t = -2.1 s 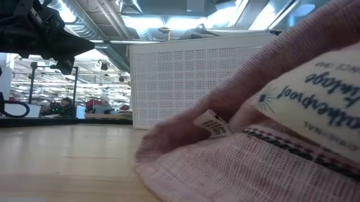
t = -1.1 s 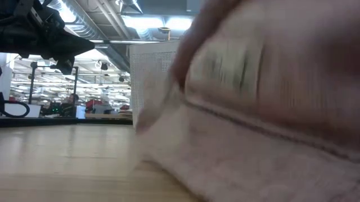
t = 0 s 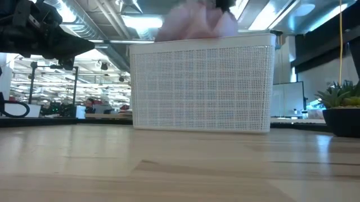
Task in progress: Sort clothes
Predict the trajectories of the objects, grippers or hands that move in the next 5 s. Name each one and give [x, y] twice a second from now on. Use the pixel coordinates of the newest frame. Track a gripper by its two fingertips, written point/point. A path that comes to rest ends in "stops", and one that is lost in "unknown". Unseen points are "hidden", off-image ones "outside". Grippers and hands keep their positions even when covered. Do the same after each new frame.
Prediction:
pink shirt: [197, 34] [197, 38] [190, 44] hidden [191, 45] [192, 49] stops
left gripper: [94, 44]/[94, 47] [94, 44]/[94, 47] [94, 44]/[94, 47] [95, 44]/[94, 47] [94, 44]/[94, 47] [94, 44]/[94, 47] [93, 42]/[93, 46] [91, 30]/[91, 33] [90, 25]/[90, 29] [90, 25]/[90, 29] [90, 29]/[90, 33]
right gripper: [204, 8]/[209, 9] [220, 30]/[229, 28] [201, 36]/[213, 37] [211, 55]/[222, 56] [199, 17]/[205, 22] outside outside [273, 0]/[276, 1] [287, 18]/[288, 21] [290, 38]/[290, 41] [282, 48]/[283, 52]

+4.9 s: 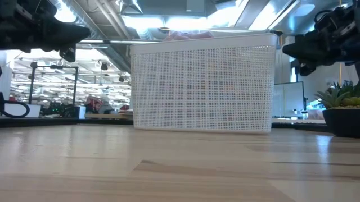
left gripper: [90, 30]/[90, 34] [91, 25]/[91, 29] [93, 40]/[93, 44] [93, 40]/[93, 44] [79, 28]/[79, 32] [82, 34]/[82, 38] stops

